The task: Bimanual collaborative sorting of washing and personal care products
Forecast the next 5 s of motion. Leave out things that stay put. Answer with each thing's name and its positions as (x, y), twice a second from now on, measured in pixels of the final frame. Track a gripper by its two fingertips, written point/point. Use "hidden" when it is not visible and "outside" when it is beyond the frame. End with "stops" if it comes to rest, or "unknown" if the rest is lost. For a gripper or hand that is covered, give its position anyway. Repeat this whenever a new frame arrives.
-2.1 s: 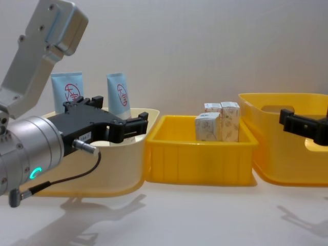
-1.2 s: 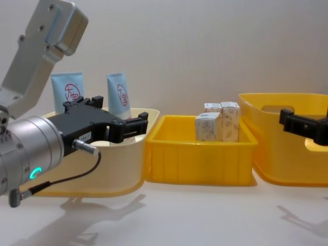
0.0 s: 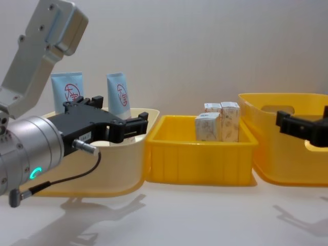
small patterned carton: (208, 140) (208, 140) (208, 140) (208, 140) (208, 140) (208, 140) (208, 140) (208, 140) (207, 139) (206, 137) (205, 133)
right gripper: (280, 118)/(327, 112) (236, 135)/(281, 128) (198, 135)/(242, 129) (196, 126)/(239, 119) (190, 125)/(232, 118) (184, 125)/(227, 119) (179, 125)/(222, 119) (182, 125)/(221, 120) (188, 124)/(217, 121) (193, 123)/(213, 121) (193, 119)/(213, 116)

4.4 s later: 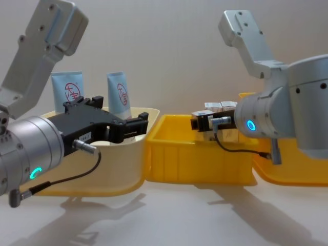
small patterned carton: (206, 138) (205, 134) (204, 130) (223, 90) (247, 41) (281, 29) (294, 71) (290, 111) (287, 129) (286, 136) (285, 137)
right gripper: (193, 124)/(213, 121) (193, 120)/(213, 117) (192, 115)/(212, 113) (212, 73)/(232, 71) (237, 21)/(256, 20) (271, 8)/(290, 7) (283, 51)/(302, 49) (279, 91)/(298, 89) (275, 106)/(296, 104) (268, 110)/(302, 107) (270, 92)/(311, 89)

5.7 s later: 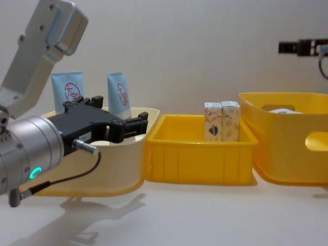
blue and white tube: (121, 120) (121, 120) (121, 120) (121, 120) (121, 120) (120, 120) (118, 119) (118, 119) (118, 119) (117, 118) (113, 94)
left gripper: (98, 101)/(145, 119) (94, 95)/(138, 110) (89, 89)/(131, 100) (95, 90)/(135, 99) (101, 91)/(137, 98) (108, 92)/(133, 97) (114, 94)/(127, 96) (114, 94)/(127, 96) (114, 94)/(127, 96) (114, 93)/(126, 95) (108, 68)/(120, 70)
right gripper: (281, 48)/(323, 47) (290, 19)/(327, 20) (296, 2)/(327, 3) (297, 0)/(327, 1) stops

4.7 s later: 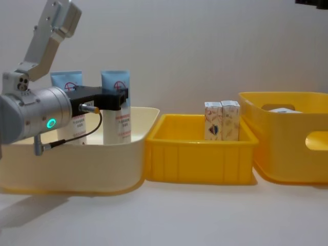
blue and white tube: (117, 118) (110, 79) (113, 38) (136, 0) (158, 0) (165, 0) (168, 0) (172, 0) (177, 0) (182, 0) (181, 1)
left gripper: (113, 92)/(126, 94) (105, 53)/(117, 54) (100, 29)/(112, 30) outside outside outside outside outside outside outside outside
right gripper: (297, 0)/(327, 0) (297, 0)/(327, 0) (296, 0)/(327, 0) outside outside outside (215, 4)/(249, 0) (203, 12)/(236, 0) (190, 15)/(226, 3) (175, 22)/(211, 9) (159, 29)/(195, 14)

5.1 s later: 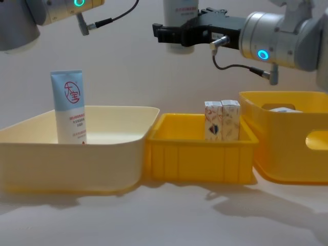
blue and white tube: (181, 2) (178, 5) (177, 5) (177, 6) (177, 6) (177, 6) (177, 6) (200, 5) (240, 2) (271, 10) (289, 35)
right gripper: (156, 30)/(191, 15) (145, 29)/(180, 15) (149, 28)/(176, 17) (152, 26)/(172, 18) (154, 26)/(172, 18) (154, 26)/(172, 18) (154, 26)/(172, 18) (178, 23)/(196, 16) (218, 17)/(237, 11) (248, 19)/(270, 13) (264, 31)/(292, 25)

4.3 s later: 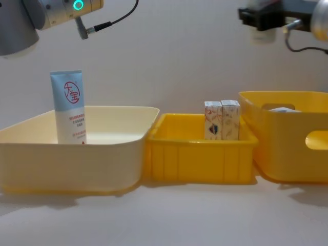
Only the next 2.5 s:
blue and white tube: (263, 0) (282, 25) (300, 50) (318, 75) hidden hidden
right gripper: (241, 14)/(261, 8) (258, 26)/(283, 20) (274, 38)/(305, 33) (291, 50)/(326, 45) (292, 52)/(327, 47) (292, 53)/(327, 48)

